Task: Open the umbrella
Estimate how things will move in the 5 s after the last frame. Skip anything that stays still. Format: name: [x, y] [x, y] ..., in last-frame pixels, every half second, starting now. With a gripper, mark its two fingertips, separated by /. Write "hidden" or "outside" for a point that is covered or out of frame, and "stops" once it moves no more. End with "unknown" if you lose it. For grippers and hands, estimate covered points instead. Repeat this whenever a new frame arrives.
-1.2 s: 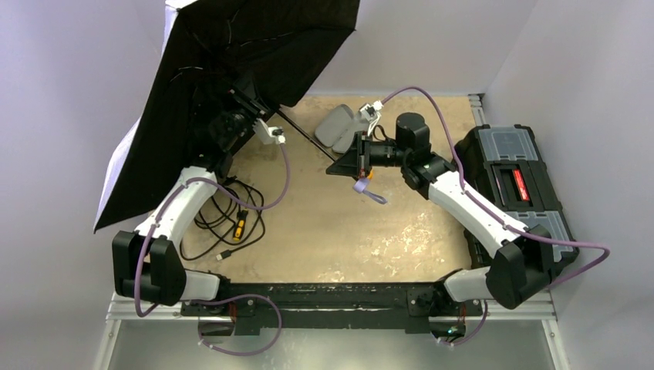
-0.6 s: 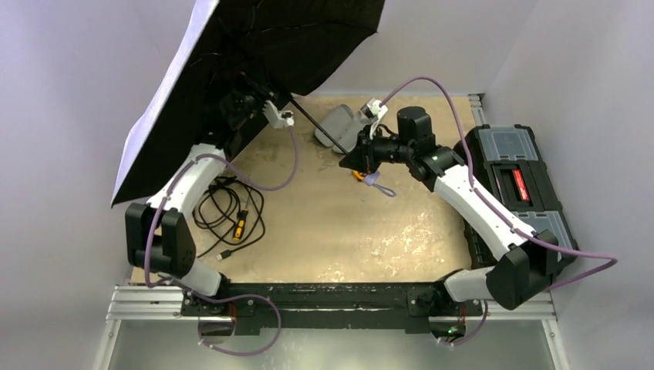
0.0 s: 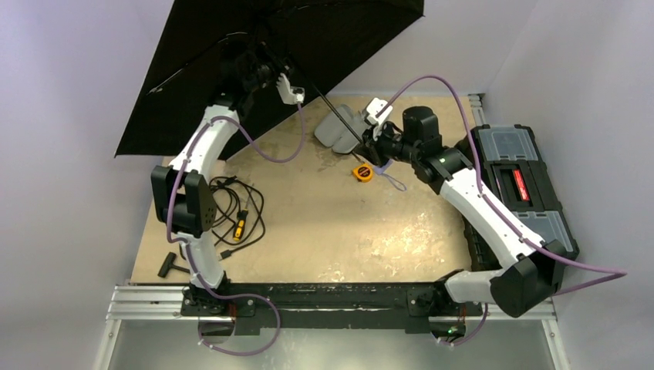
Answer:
lavender umbrella with black lining: [257, 59] [256, 58] [224, 64] [182, 75] [187, 78] [193, 81] [219, 56] [257, 47] [331, 46] [354, 43] [375, 46]
robot's left gripper: [281, 33]/[280, 36] [279, 31]/[277, 34] [219, 23]/[218, 26] [217, 15]/[215, 18] [234, 37]/[233, 39] [235, 32]/[234, 35] [252, 75]/[248, 85] [225, 115]/[242, 148] [234, 172]/[251, 207] [235, 171]/[252, 205] [240, 174]/[255, 207]
robot's right gripper: [356, 154]/[358, 151] [357, 157]/[359, 153] [350, 197]/[350, 195] [340, 211]/[343, 195] [318, 167]/[332, 144] [303, 168]/[304, 166] [293, 149]/[294, 148] [299, 155]/[300, 154] [333, 148]/[335, 147] [356, 144]/[358, 144] [366, 148]/[368, 148]

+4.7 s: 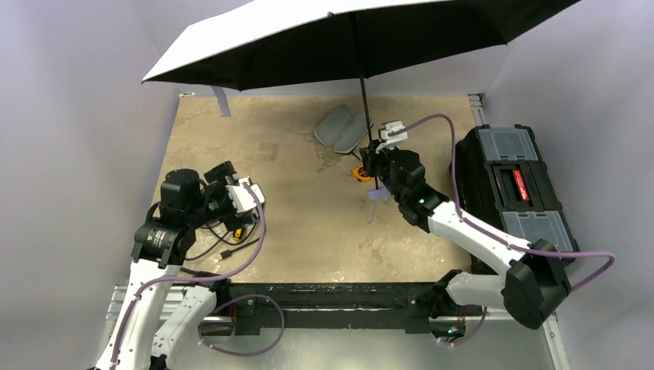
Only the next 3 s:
lavender umbrella with black lining: [358, 45] [391, 48] [403, 48] [385, 45] [392, 104] [392, 112] [392, 112]
robot's left gripper: [237, 173]/[253, 207] [243, 172]/[258, 205] [244, 171]/[258, 205] [242, 172]/[257, 206] [241, 180]/[256, 213] [245, 188]/[263, 218] [219, 177]/[249, 191]
robot's right gripper: [361, 147]/[363, 147] [373, 155]/[375, 154] [381, 153]/[384, 153] [364, 141]/[366, 141] [349, 170]/[379, 165] [358, 200]/[383, 179] [375, 201]/[401, 175]

